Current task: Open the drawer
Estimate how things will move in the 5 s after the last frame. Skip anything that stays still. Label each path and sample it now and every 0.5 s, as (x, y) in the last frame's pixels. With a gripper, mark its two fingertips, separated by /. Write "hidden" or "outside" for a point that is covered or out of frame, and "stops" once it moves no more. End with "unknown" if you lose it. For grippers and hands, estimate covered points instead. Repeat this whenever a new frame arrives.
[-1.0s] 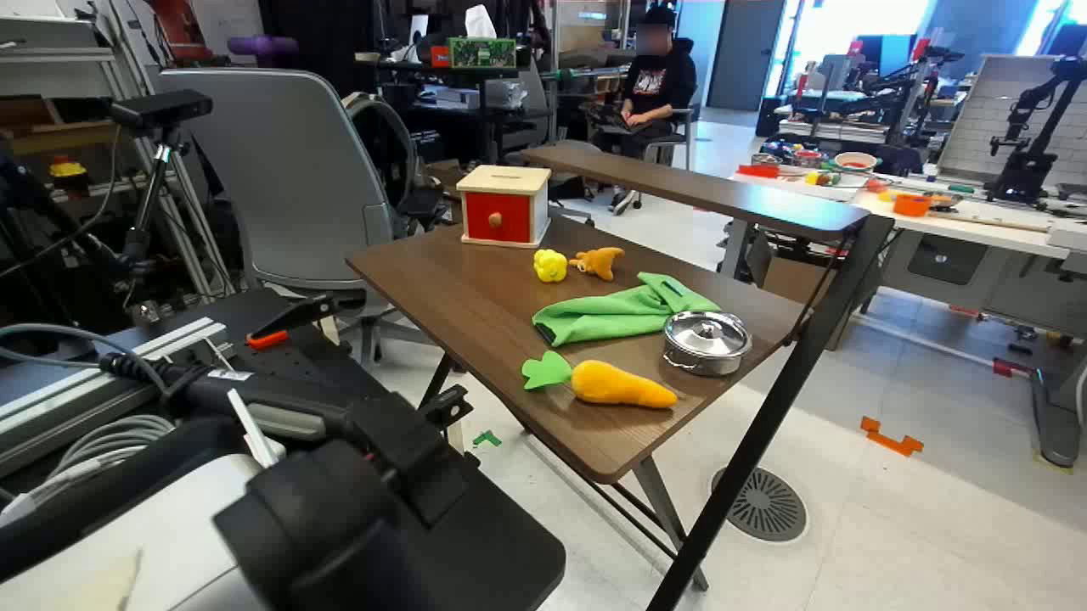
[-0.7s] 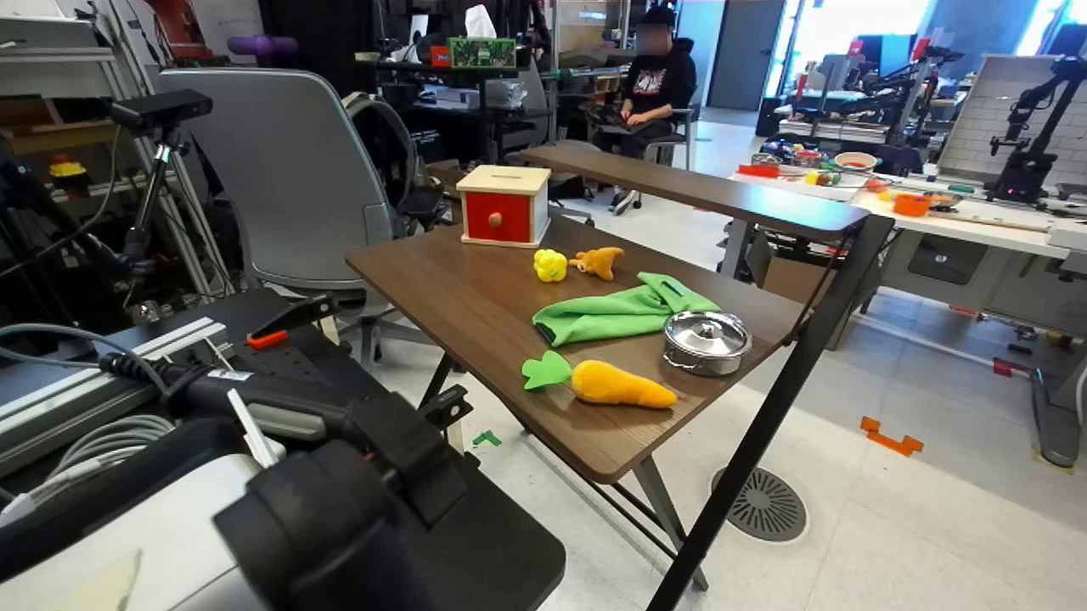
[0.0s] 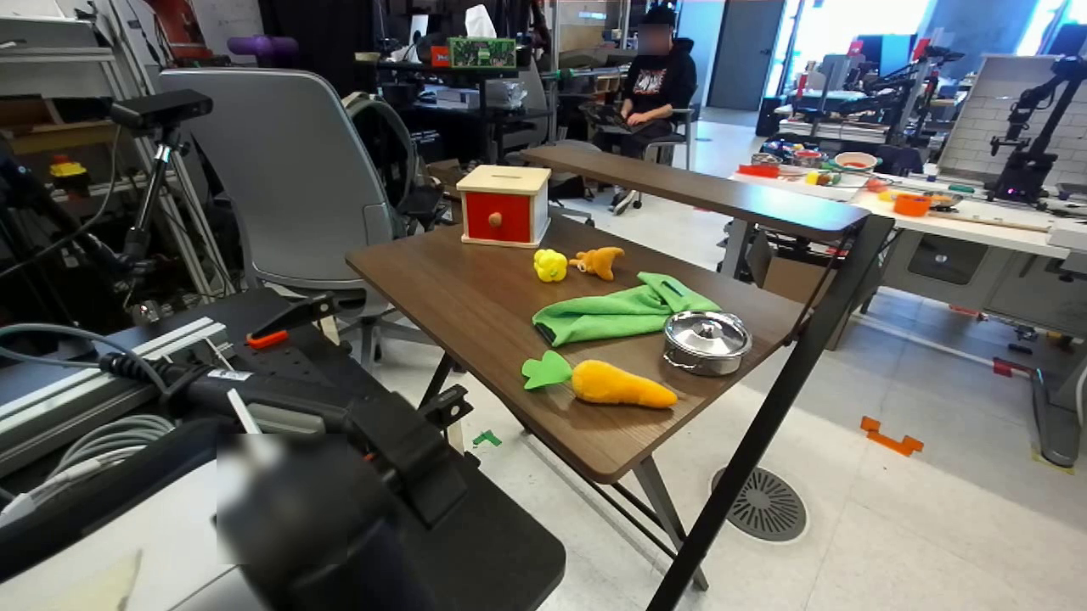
gripper: outside (437, 135)/(418, 112) (454, 182)/(435, 158) (463, 198)/(436, 175) (474, 207)/(436, 186) (519, 236)/(479, 223) (517, 237)/(477, 230) (515, 226)/(477, 220) (508, 231)/(480, 227) (497, 240)/(491, 239) (491, 233)/(469, 227)

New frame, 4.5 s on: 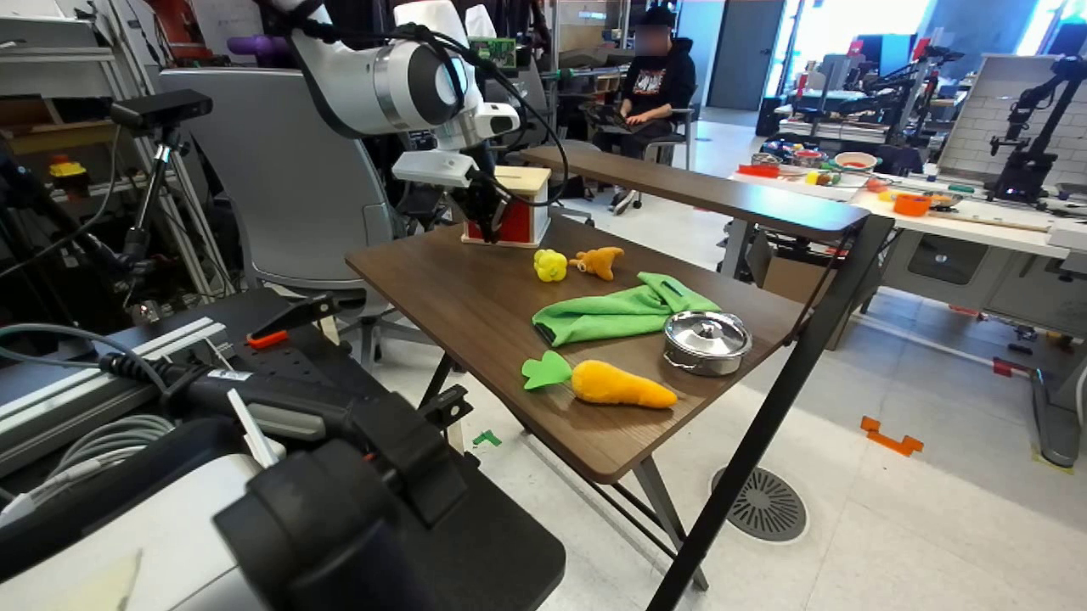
gripper: (497, 240)/(491, 239) (490, 234)/(470, 228) (494, 230)/(465, 222) (499, 227)/(458, 219) (504, 226)/(461, 219) (506, 225)/(478, 221) (502, 227)/(490, 226) (497, 232)/(485, 230) (492, 235)/(480, 233) (490, 242)/(477, 240) (483, 255)/(456, 249)

